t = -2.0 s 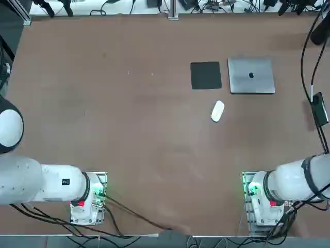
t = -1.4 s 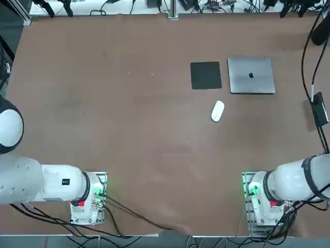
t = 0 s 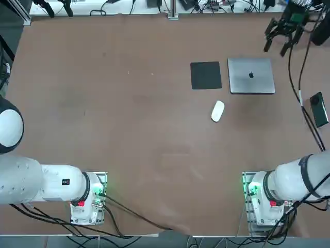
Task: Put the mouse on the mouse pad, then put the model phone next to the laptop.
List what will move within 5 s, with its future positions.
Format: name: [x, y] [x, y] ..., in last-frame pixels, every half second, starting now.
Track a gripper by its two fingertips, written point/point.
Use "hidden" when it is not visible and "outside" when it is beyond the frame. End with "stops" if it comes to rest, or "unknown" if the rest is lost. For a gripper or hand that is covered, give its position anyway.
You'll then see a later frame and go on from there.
right gripper: [266, 51]/[282, 56] [243, 72]/[258, 78] [226, 88]/[239, 94] [218, 97]/[231, 104] [216, 103]/[228, 111] [216, 104]/[227, 112] [214, 106]/[225, 115] [212, 107]/[225, 115] [212, 107]/[224, 115] stops

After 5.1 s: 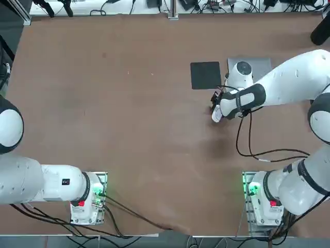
white computer mouse: [218, 112] [216, 109] [215, 95] [218, 73] [214, 65] [210, 69] [207, 71] stops
right gripper: [211, 109]/[223, 117] [211, 106]/[221, 113] [210, 92]/[220, 98] [212, 71]/[224, 75] [208, 64]/[220, 66] [204, 68]/[215, 69] [201, 69]/[213, 70] [200, 70]/[213, 71] [203, 64]/[216, 65] [220, 45]/[233, 48] [258, 37]/[273, 41]

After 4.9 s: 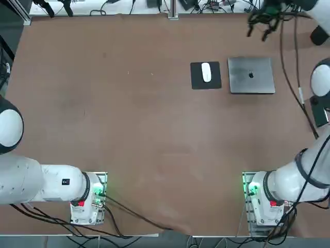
dark green model phone: [319, 110] [319, 110] [319, 110] [319, 110] [319, 110] [319, 110] [319, 110] [319, 108] [314, 100] [303, 89] [293, 78]
right gripper: [249, 36]/[263, 41] [286, 46]/[302, 48] [309, 64]/[325, 66] [316, 85]/[328, 89] [321, 104]/[328, 110] [319, 108]/[326, 113] [317, 109]/[322, 114] [316, 106]/[320, 110] [312, 98]/[315, 102] [300, 87]/[304, 91] [289, 77]/[293, 81]

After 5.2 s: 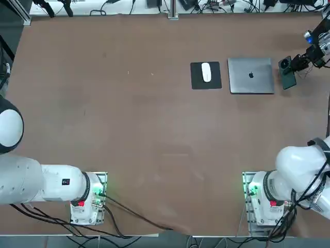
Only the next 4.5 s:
dark green model phone: [287, 73] [284, 74] [282, 75] [283, 76] stops
right gripper: [284, 72]/[287, 75] [280, 74]/[284, 78] [279, 76]/[283, 79] [279, 77]/[284, 79] [289, 75]/[297, 77] [299, 56]/[306, 58] [301, 39]/[310, 40] [283, 25]/[298, 25] [276, 15]/[293, 14] [278, 17]/[297, 15]

